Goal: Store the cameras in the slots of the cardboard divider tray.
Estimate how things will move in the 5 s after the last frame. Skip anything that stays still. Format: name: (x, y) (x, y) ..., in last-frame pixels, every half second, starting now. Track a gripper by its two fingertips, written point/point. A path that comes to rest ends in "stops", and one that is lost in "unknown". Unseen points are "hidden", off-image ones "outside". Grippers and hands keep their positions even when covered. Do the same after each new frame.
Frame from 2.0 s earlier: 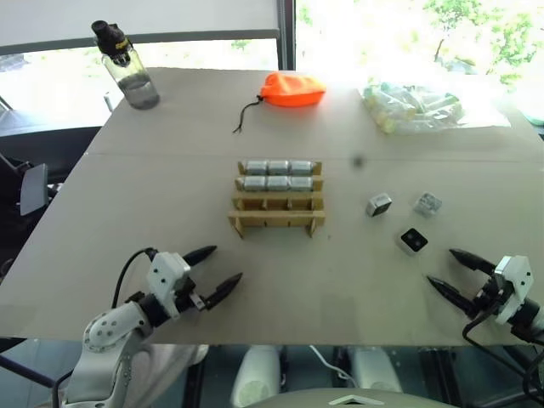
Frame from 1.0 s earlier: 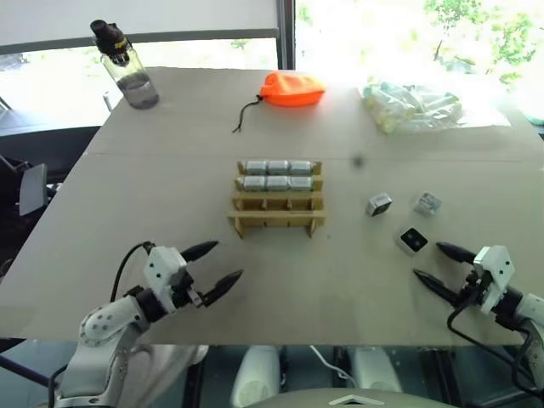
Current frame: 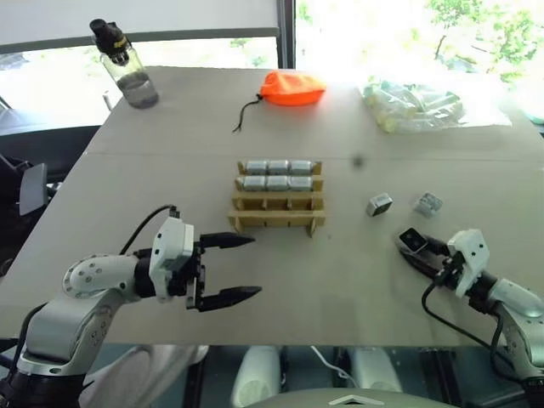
small silver camera with black face: (411, 241) (343, 235) (303, 234) (294, 231) (291, 226) (293, 223) (292, 223) (291, 231) (290, 233) (280, 217) (263, 190)
left gripper: (256, 240)/(262, 288) (276, 231)/(286, 266) (290, 227)/(300, 252) (296, 227)/(302, 240) (294, 222)/(300, 236) (297, 218)/(303, 232) (296, 217)/(302, 233) (296, 214)/(302, 239) (293, 222)/(298, 239) (280, 208)/(287, 223) (260, 179)/(269, 197)
right gripper: (417, 235)/(399, 249) (344, 225)/(339, 247) (299, 221)/(305, 242) (290, 218)/(299, 239) (297, 208)/(307, 242) (292, 202)/(303, 235) (291, 209)/(297, 231) (289, 215)/(296, 237) (288, 218)/(295, 239) (304, 224)/(308, 249) (332, 234)/(330, 266)

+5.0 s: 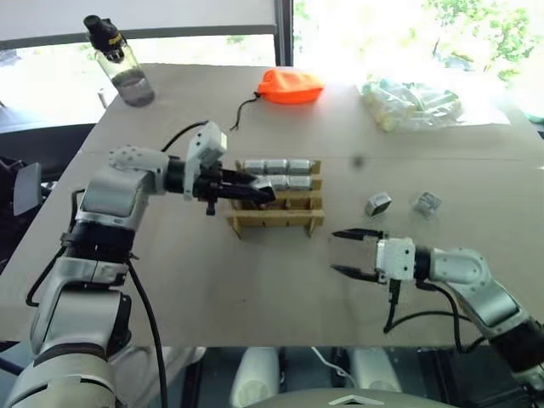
small silver camera with black face: (263, 190) (258, 195) (254, 199) (249, 199) stops
small silver camera: (428, 205) (428, 205) (428, 205) (428, 205) (428, 205) (428, 205) (424, 204) (423, 204) (394, 189) (348, 165) (316, 180)
left gripper: (260, 179)/(269, 197) (259, 182)/(263, 205) (259, 185)/(257, 212) (260, 182)/(251, 219) (264, 174)/(254, 214) (251, 184)/(254, 226) (252, 183)/(266, 228) (261, 178)/(275, 223) (268, 167)/(282, 209) (276, 153)/(286, 190) (290, 157)/(296, 188)
right gripper: (332, 234)/(330, 266) (343, 234)/(338, 265) (354, 234)/(347, 264) (368, 228)/(358, 255) (412, 202)/(395, 222) (454, 191)/(428, 214) (442, 194)/(423, 217) (435, 194)/(418, 217) (398, 178)/(388, 203) (344, 150)/(345, 178) (310, 164)/(316, 189)

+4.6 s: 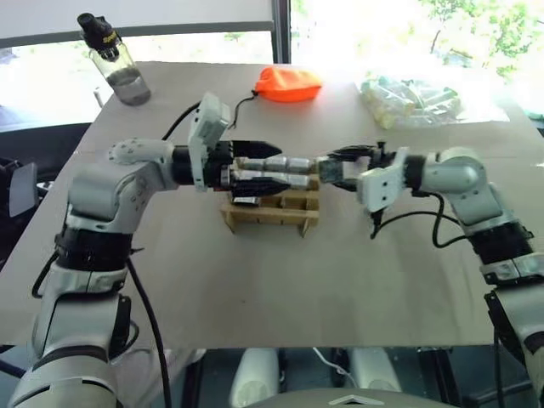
small silver camera: (330, 170) (312, 182) (298, 193) (296, 192) (291, 180) (275, 185) (273, 188) (275, 192) (277, 196) stops
left gripper: (282, 151)/(292, 185) (292, 158)/(297, 189) (298, 167)/(301, 193) (294, 177)/(296, 192) (290, 166)/(292, 182) (274, 173)/(277, 189) (275, 176)/(275, 192) (277, 180)/(277, 196) (280, 184)/(279, 201) (274, 183)/(277, 208) (270, 179)/(275, 216)
right gripper: (326, 155)/(329, 181) (306, 167)/(312, 191) (288, 176)/(299, 200) (291, 176)/(301, 207) (319, 181)/(322, 226) (365, 215)/(345, 253) (374, 224)/(353, 263) (375, 222)/(352, 260) (376, 219)/(352, 257) (387, 211)/(370, 251) (404, 200)/(395, 241)

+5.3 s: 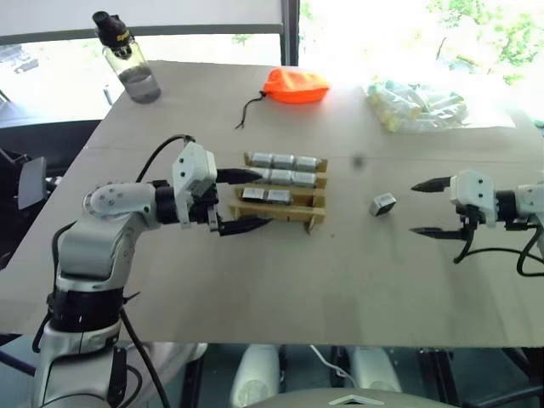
small silver camera with black face: (379, 205) (379, 205) (379, 205) (371, 203) (333, 192) (300, 178) (301, 187) (298, 189) (298, 199) stops
left gripper: (264, 176)/(272, 219) (260, 198)/(279, 239) (258, 213)/(283, 252) (257, 219)/(281, 259) (249, 221)/(274, 260) (235, 217)/(260, 254) (233, 212)/(257, 249) (225, 213)/(250, 250) (224, 212)/(250, 246) (221, 204)/(253, 231) (232, 237)/(262, 260)
right gripper: (411, 189)/(409, 229) (393, 188)/(401, 224) (379, 192)/(393, 222) (368, 195)/(375, 208) (332, 184)/(337, 197) (304, 169)/(303, 186) (301, 179)/(301, 195) (299, 182)/(299, 198) (307, 192)/(309, 209) (356, 202)/(352, 226) (394, 228)/(378, 250)

